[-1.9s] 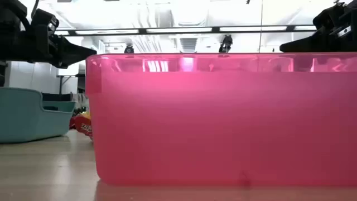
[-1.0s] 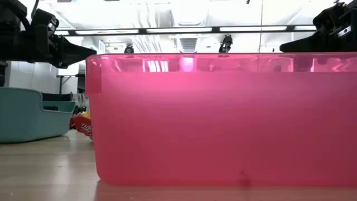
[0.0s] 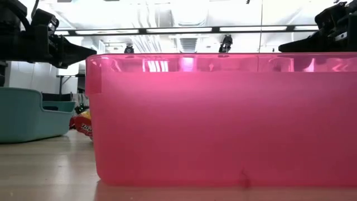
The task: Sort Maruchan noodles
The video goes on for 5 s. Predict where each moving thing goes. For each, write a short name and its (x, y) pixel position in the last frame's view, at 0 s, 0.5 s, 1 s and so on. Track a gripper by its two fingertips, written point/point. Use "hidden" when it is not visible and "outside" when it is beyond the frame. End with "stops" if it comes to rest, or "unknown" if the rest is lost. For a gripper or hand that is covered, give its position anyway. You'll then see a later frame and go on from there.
robot's left gripper: (97, 55)/(97, 55) (97, 55)/(97, 55) (97, 55)/(97, 55) (97, 55)/(97, 55) (97, 55)/(97, 55) (97, 54)/(97, 54) (81, 4)/(81, 4) outside (162, 34)/(162, 34) (185, 86)/(185, 86) (189, 113)/(189, 113)
robot's right gripper: (278, 60)/(278, 60) (275, 39)/(275, 39) (272, 21)/(272, 21) (254, 21)/(254, 21) (248, 31)/(248, 32) (233, 34)/(233, 34) (220, 44)/(220, 44) (219, 45)/(219, 45) (238, 65)/(238, 65) (242, 98)/(242, 98) (243, 104)/(251, 109)

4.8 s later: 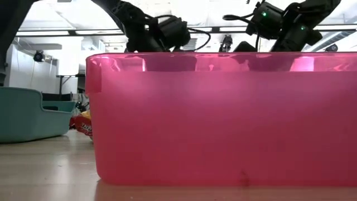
robot's left gripper: (190, 105)/(190, 105) (184, 119)/(184, 119) (182, 122)/(182, 122) (187, 120)/(187, 120) (187, 92)/(187, 92) (169, 7)/(169, 7) outside outside outside outside outside
robot's right gripper: (246, 103)/(248, 105) (235, 112)/(253, 123) (208, 117)/(226, 134) (197, 114)/(208, 128) (198, 104)/(199, 105) (198, 53)/(198, 53) (226, 62)/(226, 62) (229, 91)/(229, 91) (224, 101)/(224, 101) (219, 99)/(222, 100) (208, 96)/(212, 98)

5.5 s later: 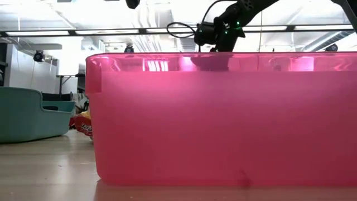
robot's left gripper: outside (162, 14)/(162, 14) (161, 61)/(161, 61) (170, 94)/(171, 91) (170, 115)/(171, 116) (168, 120)/(168, 121) (160, 71)/(160, 71) (118, 31)/(118, 31) (130, 41)/(131, 40) (152, 79)/(150, 73) (164, 111)/(162, 109)
robot's right gripper: (204, 93)/(209, 95) (205, 57)/(211, 62) (215, 35)/(220, 42) (222, 46)/(228, 54) (225, 62)/(231, 69) (225, 62)/(231, 70) (225, 62)/(231, 70) (225, 63)/(231, 70) (225, 63)/(231, 70) (226, 59)/(231, 67) (226, 57)/(232, 65)

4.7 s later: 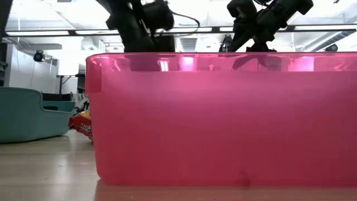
red and yellow noodle packet: hidden hidden hidden (145, 51) (100, 68) (55, 85) (39, 98) (42, 103) (44, 103) (44, 108) (44, 108)
robot's left gripper: (161, 97)/(159, 93) (164, 115)/(163, 114) (164, 106)/(164, 106) (131, 25)/(131, 25) (73, 43)/(73, 43) (43, 72)/(43, 72) (38, 87)/(38, 87) (55, 99)/(54, 99) (50, 86)/(47, 84) (117, 31)/(117, 25) outside
robot's right gripper: (226, 57)/(232, 66) (226, 57)/(232, 65) (226, 57)/(232, 65) (226, 57)/(232, 65) (226, 57)/(232, 65) (226, 57)/(232, 65) (226, 57)/(232, 65) (226, 57)/(232, 65) (227, 54)/(234, 63) (228, 61)/(236, 68) (227, 93)/(236, 95)

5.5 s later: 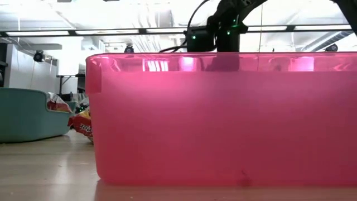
orange noodle packet: hidden hidden hidden hidden hidden hidden hidden hidden (243, 58) (226, 50) (220, 28)
robot's left gripper: outside outside outside outside (157, 5)/(157, 2) (178, 19)/(179, 16) (179, 15)/(180, 12) (180, 12)/(181, 9) outside outside outside
robot's right gripper: (223, 114)/(231, 113) (227, 123)/(229, 122) (220, 89)/(220, 89) (216, 31)/(216, 31) (259, 56)/(262, 57) (295, 90)/(312, 90) (299, 115)/(314, 112) (289, 99)/(289, 99) (238, 57)/(238, 57) (221, 49)/(221, 49) outside

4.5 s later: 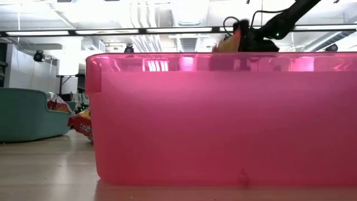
orange noodle packet: (226, 50) (220, 28) (214, 6) (208, 1) (204, 1) (198, 15) (198, 14) (200, 8) (201, 6) stops
robot's left gripper: outside outside outside outside outside (185, 7)/(185, 6) (189, 4)/(189, 3) (190, 0)/outside stops
robot's right gripper: (221, 49)/(221, 49) outside outside outside outside outside/(209, 6) outside outside outside outside/(215, 2) outside/(207, 13)

